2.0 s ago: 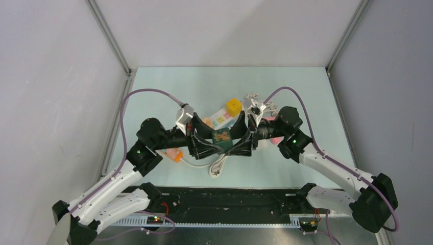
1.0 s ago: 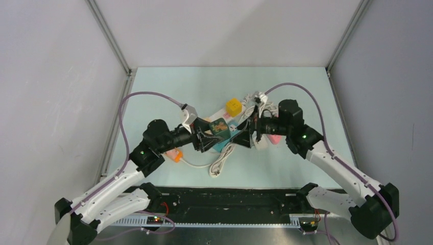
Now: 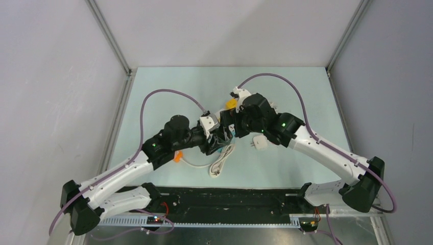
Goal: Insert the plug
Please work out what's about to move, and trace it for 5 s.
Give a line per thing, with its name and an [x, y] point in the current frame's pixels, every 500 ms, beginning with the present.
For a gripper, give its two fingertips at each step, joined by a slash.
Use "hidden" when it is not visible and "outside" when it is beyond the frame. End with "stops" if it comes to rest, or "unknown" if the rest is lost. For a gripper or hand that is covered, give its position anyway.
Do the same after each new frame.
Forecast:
dark green cube adapter: [223, 137] [223, 137] [223, 137] [223, 137] [224, 137] [225, 137] [225, 137] [226, 136] [224, 126] [222, 114] [221, 115]
robot's left gripper: [219, 132]/[225, 143] [217, 133]/[224, 144] [216, 136]/[222, 147] [218, 132]/[223, 144] [217, 131]/[223, 143] [218, 134]/[224, 146] [218, 136]/[224, 147] [211, 124]/[223, 142] [181, 114]/[201, 125] [169, 116]/[190, 124] [164, 117]/[185, 122]
robot's right gripper: [217, 134]/[233, 128] [214, 138]/[227, 134] [214, 140]/[229, 135] [211, 138]/[225, 135] [213, 137]/[227, 134] [213, 138]/[227, 135] [214, 139]/[225, 136] [216, 137]/[227, 135] [219, 124]/[229, 120] [219, 110]/[228, 105] [218, 113]/[226, 108]

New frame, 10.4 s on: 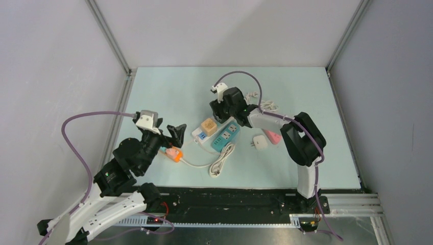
robot's right gripper: [215, 115]/[223, 109] [216, 116]/[225, 110] [216, 116]/[225, 111] [215, 115]/[225, 111] [211, 119]/[226, 113] [216, 119]/[227, 114] [217, 122]/[228, 117] [217, 122]/[227, 117] [215, 121]/[225, 117] stops

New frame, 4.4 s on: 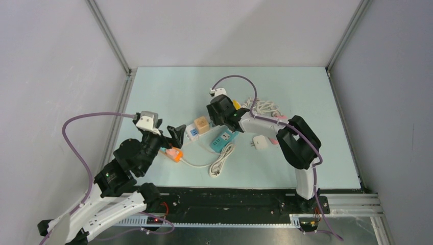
robot's left gripper: [163, 119]/[185, 124] [162, 119]/[183, 124] [162, 119]/[184, 124] [162, 119]/[184, 124] [162, 119]/[184, 124] [163, 119]/[185, 124] [163, 119]/[185, 124] [163, 119]/[185, 124] [163, 119]/[185, 124] [164, 119]/[186, 125] [174, 124]/[195, 130]
robot's right gripper: [214, 121]/[224, 117] [213, 122]/[224, 119] [213, 121]/[224, 118] [211, 127]/[226, 122] [212, 125]/[226, 121] [212, 119]/[224, 116] [213, 120]/[223, 117] [212, 121]/[223, 117] [212, 122]/[223, 118] [210, 122]/[225, 117] [214, 113]/[232, 109]

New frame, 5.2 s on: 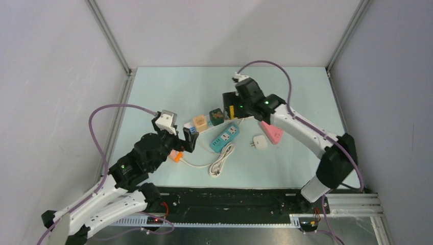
teal power strip: [225, 138] [225, 138] [225, 138] [225, 138] [225, 138] [225, 138] [225, 137] [227, 136] [235, 132] [245, 123] [250, 120]
white bundled cord with plug: hidden [262, 107] [262, 107] [262, 107] [262, 107] [262, 107] [263, 106] [264, 104] [268, 102] [275, 100] [280, 99]
robot's left gripper: [178, 126]/[198, 132] [179, 127]/[199, 132] [188, 130]/[207, 134] [224, 131]/[238, 139] [237, 139]/[244, 143] [225, 130]/[225, 130] [215, 128]/[215, 128] [214, 128]/[214, 128] [213, 125]/[213, 125] [212, 123]/[212, 123] [208, 123]/[216, 123]
robot's right gripper: [225, 114]/[242, 112] [257, 122]/[275, 124] [258, 123]/[275, 126] [259, 124]/[273, 128] [252, 125]/[258, 128] [238, 131]/[245, 134] [235, 125]/[243, 129] [242, 121]/[244, 122] [261, 110]/[261, 110] [257, 99]/[267, 102] [265, 108]/[280, 113]

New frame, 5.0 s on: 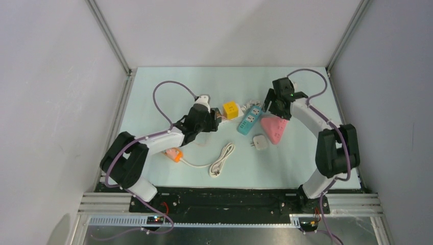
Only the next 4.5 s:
pink triangular socket: [273, 129] [273, 129] [274, 129] [275, 129] [278, 129] [282, 129] [280, 127] [273, 116] [269, 110] [266, 111]
robot's left gripper: [207, 122]/[217, 122] [205, 104]/[221, 105] [256, 116]/[270, 116] [262, 128]/[276, 125] [268, 127]/[279, 121] [273, 130]/[278, 126] [272, 129]/[275, 127] [263, 112]/[265, 109] [259, 110]/[261, 107] [257, 113]/[259, 110]
robot's right gripper: [266, 111]/[281, 116] [278, 123]/[290, 134] [287, 126]/[295, 137] [297, 124]/[305, 134] [301, 124]/[308, 135] [301, 123]/[308, 134] [292, 123]/[301, 134] [280, 124]/[286, 136] [274, 115]/[278, 124] [267, 112]/[269, 119]

